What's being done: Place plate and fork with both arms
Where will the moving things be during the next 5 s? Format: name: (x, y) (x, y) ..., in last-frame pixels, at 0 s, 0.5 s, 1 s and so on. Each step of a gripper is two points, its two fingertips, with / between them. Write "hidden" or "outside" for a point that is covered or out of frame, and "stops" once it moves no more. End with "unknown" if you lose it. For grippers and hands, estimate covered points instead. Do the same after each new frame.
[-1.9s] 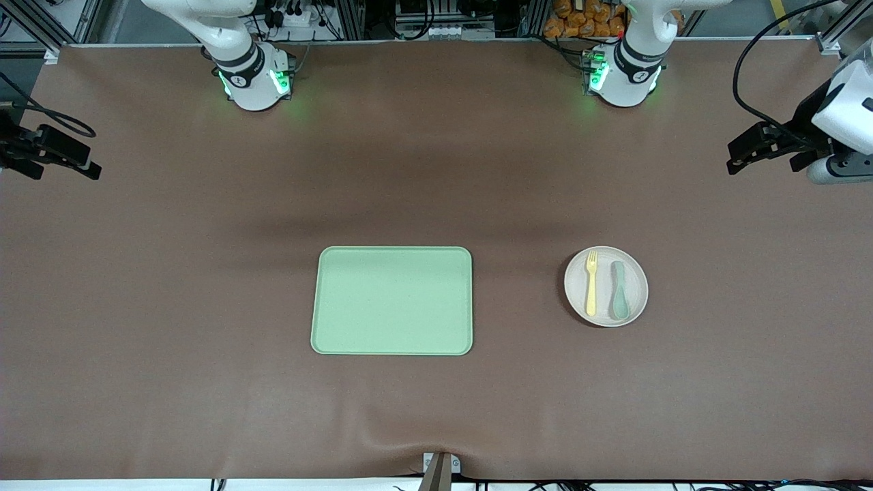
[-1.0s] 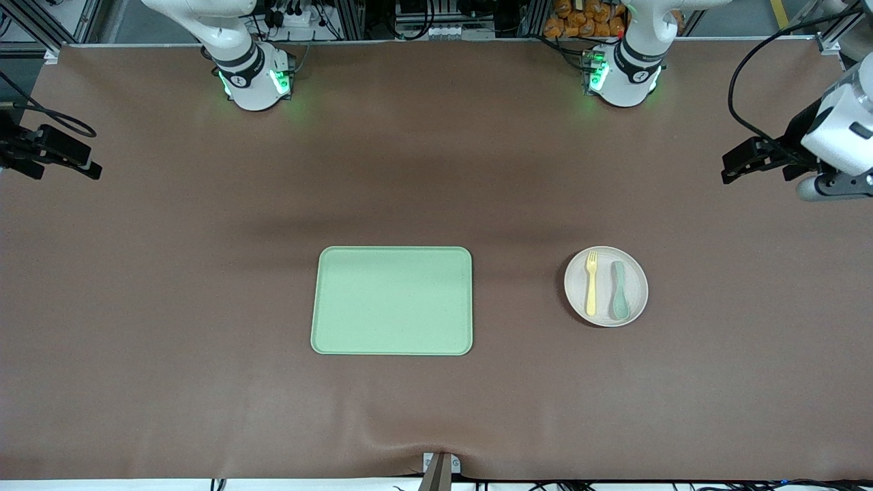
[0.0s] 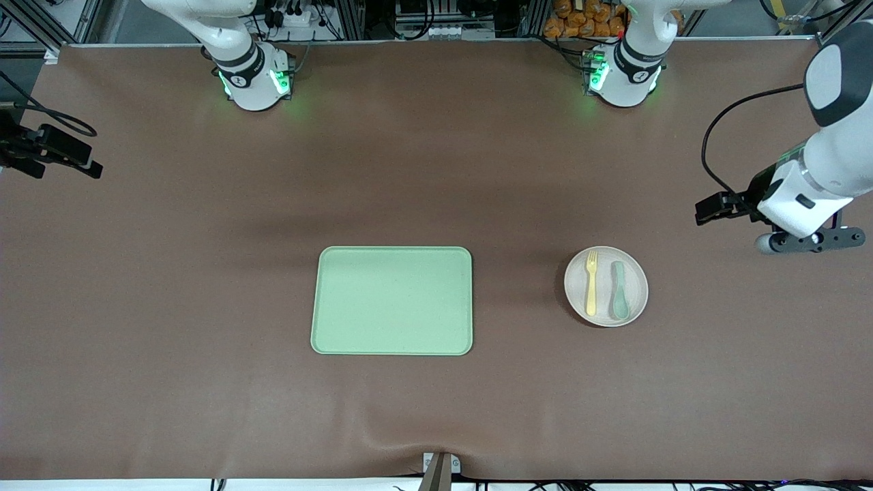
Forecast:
round beige plate: (606, 286) (606, 286) (606, 286) (606, 286) (606, 286) (606, 286) (606, 286) (606, 286) (603, 288) (603, 290) (580, 292)
yellow fork: (591, 284) (591, 284) (591, 284) (591, 284) (591, 284) (591, 284) (591, 284) (591, 284) (589, 286) (588, 288) (565, 289)
green spoon: (619, 291) (619, 291) (619, 291) (619, 291) (619, 291) (619, 291) (619, 291) (619, 291) (618, 292) (618, 293) (595, 299)
robot's left gripper: (699, 221)/(748, 217) (686, 242)/(733, 238) (666, 266)/(709, 263) (639, 276)/(676, 274) (636, 281)/(664, 278) (634, 285)/(654, 283) (638, 285)/(650, 284) (639, 284)/(646, 283) (639, 283)/(641, 283) (639, 285)/(640, 285) (631, 294)/(632, 294)

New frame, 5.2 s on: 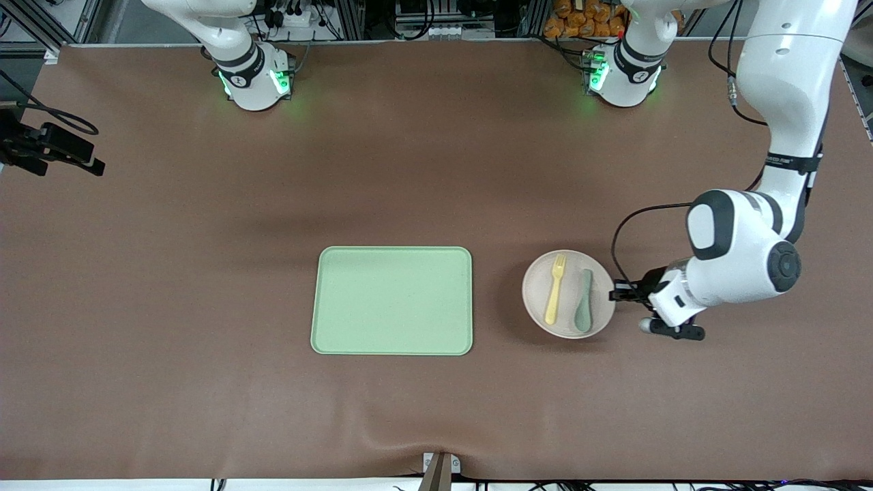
round beige plate: (569, 293) (510, 291) (457, 290) (426, 291) (415, 296) stops
yellow fork: (555, 289) (497, 286) (446, 287) (415, 289) (405, 294) stops
green spoon: (584, 301) (525, 297) (474, 295) (443, 295) (431, 299) stops
robot's left gripper: (609, 297)/(611, 297) (548, 291)/(550, 291) (498, 286)/(499, 286) (464, 285)/(465, 285) (453, 288)/(455, 288) (453, 291)/(455, 291) (442, 294)/(464, 292) (452, 300)/(490, 297) (512, 302)/(554, 296) (557, 284)/(602, 275) (606, 264)/(653, 252)
robot's right gripper: (48, 170)/(101, 170) (48, 170)/(101, 170) (53, 174)/(105, 174) (74, 199)/(122, 200) (86, 211)/(133, 213) (104, 222)/(148, 224) (132, 233)/(173, 232) (185, 259)/(228, 253) (263, 271)/(306, 268) (315, 289)/(356, 284) (359, 293)/(390, 290)

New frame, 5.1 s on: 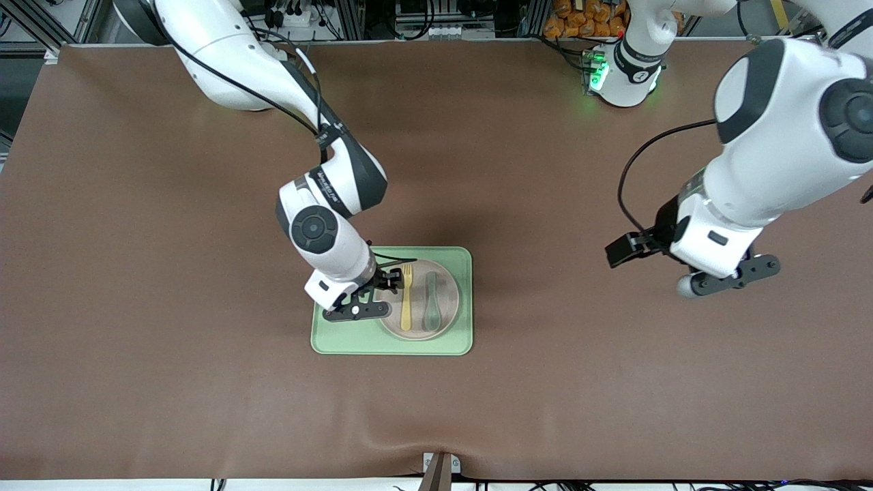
yellow fork: (406, 297) (406, 297) (406, 297) (406, 297) (406, 297) (406, 297) (408, 299) (399, 305) (380, 311) (348, 311) (342, 306)
robot's left gripper: (613, 261)/(660, 248) (651, 232)/(703, 220) (691, 202)/(745, 194) (707, 195)/(760, 189) (724, 192)/(778, 186) (721, 193)/(775, 188) (721, 190)/(775, 186) (722, 187)/(776, 183) (721, 187)/(775, 183) (717, 187)/(771, 183) (713, 186)/(767, 183)
robot's right gripper: (364, 293)/(394, 290) (384, 297)/(407, 295) (393, 294)/(413, 291) (398, 294)/(411, 293) (397, 294)/(411, 292) (398, 293)/(410, 292) (402, 294)/(407, 293) (402, 298)/(405, 298) (374, 304)/(376, 304) (344, 305)/(346, 305) (339, 299)/(341, 299)

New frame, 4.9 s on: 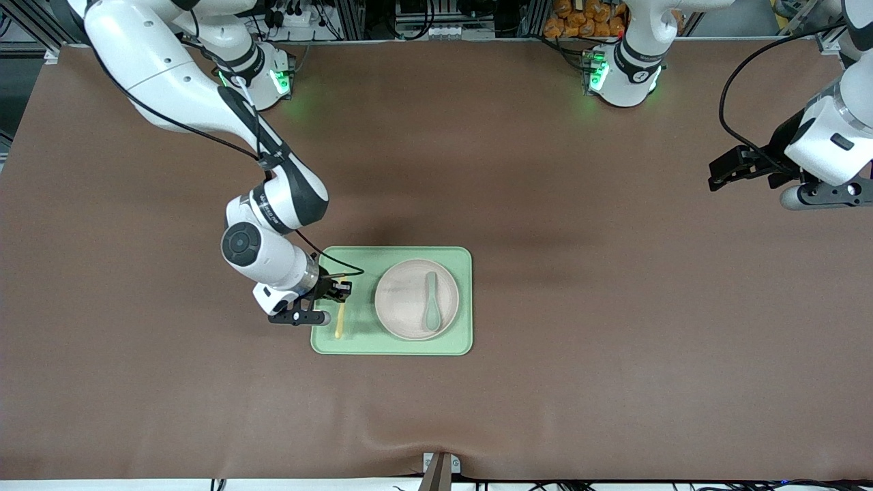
robot's left gripper: (712, 186)/(767, 183) (714, 186)/(769, 184) (716, 186)/(770, 184) (716, 186)/(770, 184) (715, 186)/(770, 184) (716, 186)/(771, 183) (728, 165)/(786, 166) (728, 162)/(786, 164) (727, 162)/(785, 164) (740, 163)/(798, 164) (737, 166)/(795, 167)
robot's right gripper: (339, 299)/(341, 299) (344, 294)/(346, 294) (344, 291)/(347, 291) (331, 297)/(349, 295) (304, 292)/(332, 290) (209, 275)/(249, 278) (146, 235)/(191, 242) (101, 190)/(153, 199) (66, 156)/(117, 163) (49, 169)/(105, 164) (37, 173)/(94, 167)

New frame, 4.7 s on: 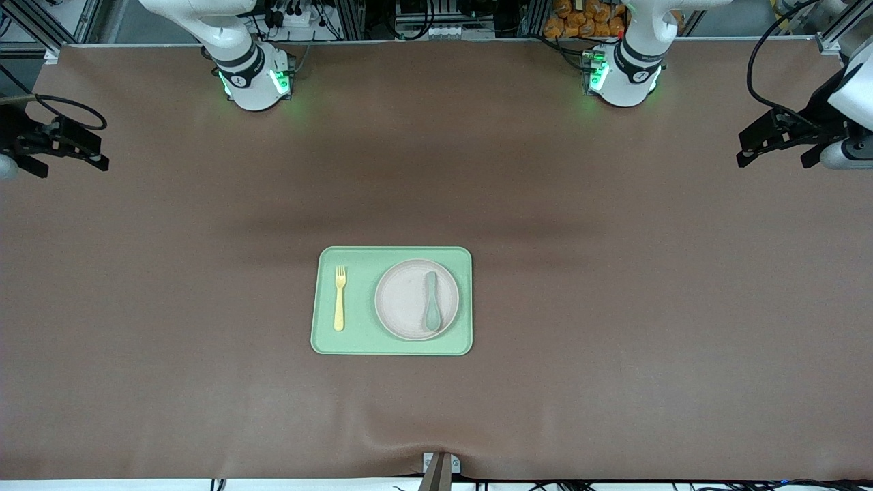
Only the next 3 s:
robot's right gripper: (48, 172)/(105, 166) (31, 173)/(88, 169) (35, 174)/(92, 168) stops

